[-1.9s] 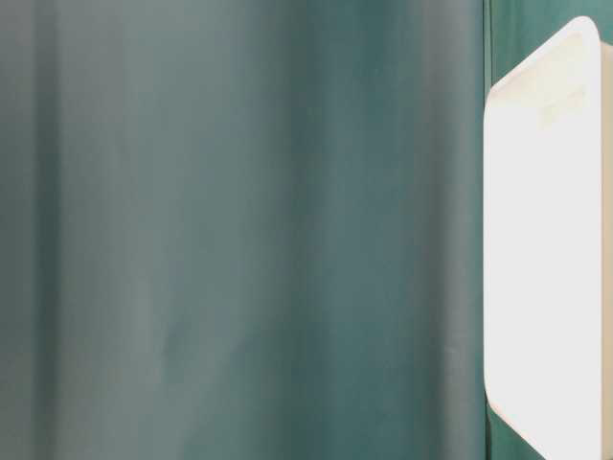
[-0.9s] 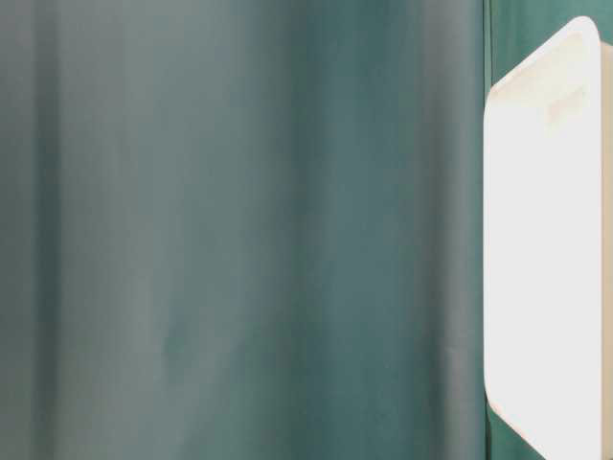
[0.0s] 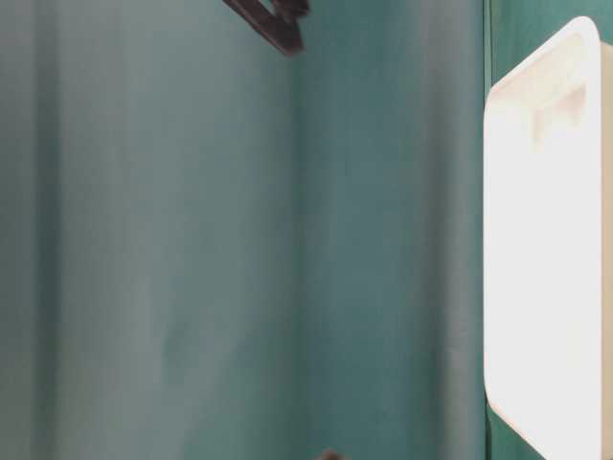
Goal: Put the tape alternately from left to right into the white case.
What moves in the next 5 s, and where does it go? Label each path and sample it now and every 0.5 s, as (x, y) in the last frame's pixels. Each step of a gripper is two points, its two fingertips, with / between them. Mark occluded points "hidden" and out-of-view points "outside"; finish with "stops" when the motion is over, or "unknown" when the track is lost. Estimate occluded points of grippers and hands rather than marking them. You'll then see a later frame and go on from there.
robot's left gripper: outside (427, 419)/(436, 450) (435, 416)/(447, 445) (442, 420)/(456, 450) (486, 428)/outside (488, 429)/outside (488, 430)/outside (489, 430)/outside (488, 430)/outside (489, 429)/outside (494, 430)/outside
robot's right gripper: (277, 7)/(294, 45) (413, 77)/(405, 97) (418, 95)/(411, 110) (446, 103)/(448, 103) (483, 109)/(478, 112) (525, 104)/(515, 114) (548, 110)/(531, 121) outside outside outside outside

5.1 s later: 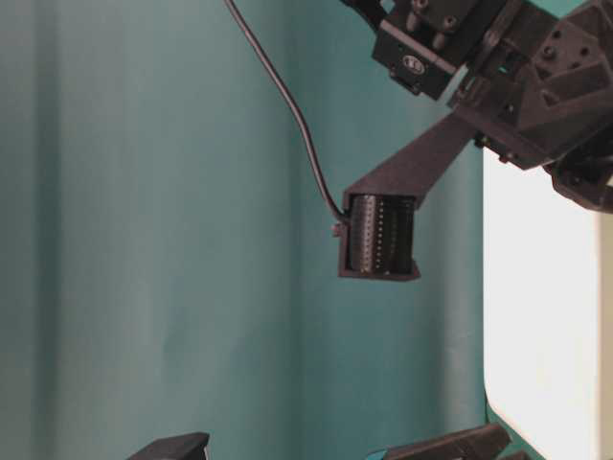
yellow tape roll: hidden hidden hidden (611, 192) (581, 182) (528, 159) (508, 149) (546, 148) (555, 148) stops
robot's right gripper: outside outside outside outside/(611, 186) (551, 191)/(548, 187) (505, 160)/(502, 155) (484, 148)/(482, 142) (494, 163)/(479, 130) (499, 161)/(482, 126) (510, 175)/(490, 144) (536, 185)/(504, 169)

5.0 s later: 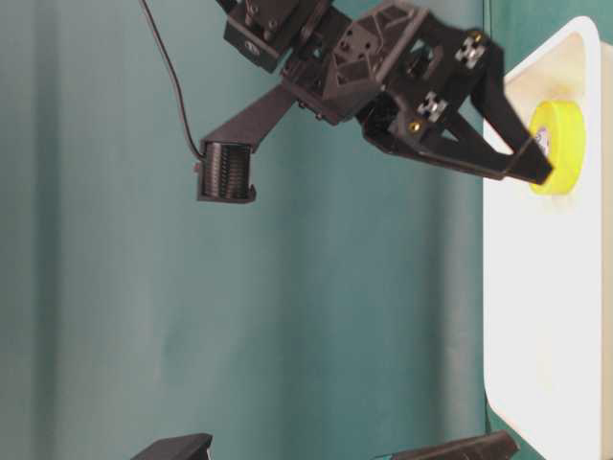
robot's left gripper: (501, 438)/outside (501, 438)/outside (501, 438)/outside (508, 458)/outside outside outside outside outside outside outside outside
robot's right gripper: (535, 185)/(504, 169) outside/(559, 155) outside/(565, 145) outside/(564, 148) outside/(561, 151) outside/(562, 151) outside/(563, 151) outside/(566, 148) stops

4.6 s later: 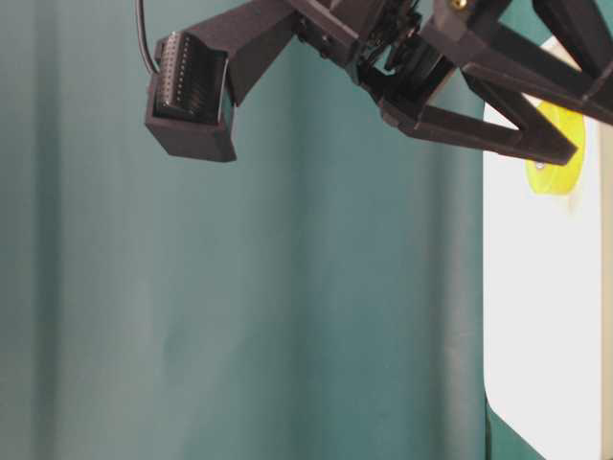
teal tape roll: hidden hidden hidden hidden hidden (481, 364) (476, 354) (501, 352) (526, 351) (545, 350) (545, 350)
robot's left gripper: outside outside outside (451, 401)/(458, 402) (395, 382)/(401, 379) (467, 364)/(475, 359) (458, 356)/(465, 350) (455, 365)/(479, 348) (442, 365)/(464, 349) (461, 374)/(490, 368) (470, 395)/(508, 418)

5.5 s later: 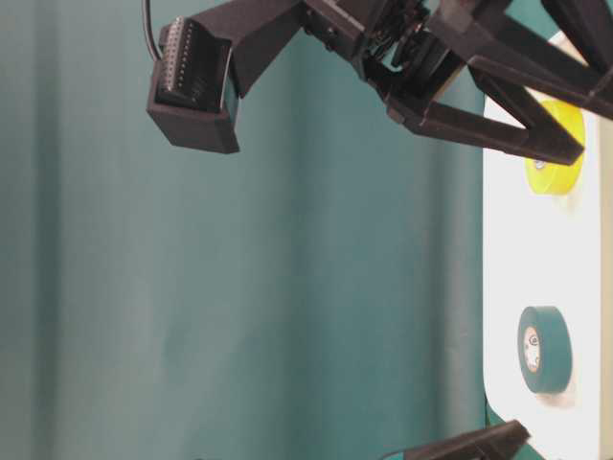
robot's left gripper: (510, 428)/outside (530, 446)/outside (529, 444)/outside (530, 445)/outside (539, 433)/outside (535, 422)/outside stops
robot's right gripper: outside/(573, 148) outside/(572, 149) outside/(579, 119) outside/(570, 8) outside outside outside outside outside outside (544, 53)/(540, 56)

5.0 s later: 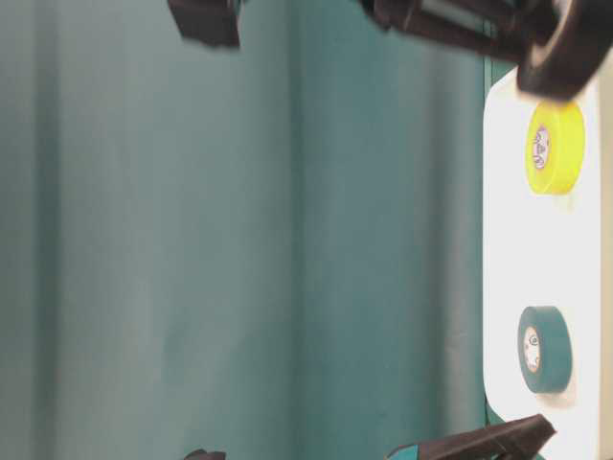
black tape roll: (569, 34) (556, 103) (543, 172) (538, 230) (570, 241) (577, 246) stops
robot's left gripper: (536, 423)/outside (537, 424)/outside (538, 424)/outside (539, 425)/outside (539, 426)/outside (539, 426)/outside (539, 426)/outside (540, 427)/outside (539, 425)/outside (546, 431)/outside outside
robot's right gripper: (544, 56)/(540, 59) (514, 192)/(510, 191) (508, 230)/(505, 227) (510, 233)/(506, 231) (523, 243)/(494, 222) (525, 246)/(495, 225) (523, 242)/(490, 228) (580, 161)/(529, 176) (579, 70)/(528, 112) stops

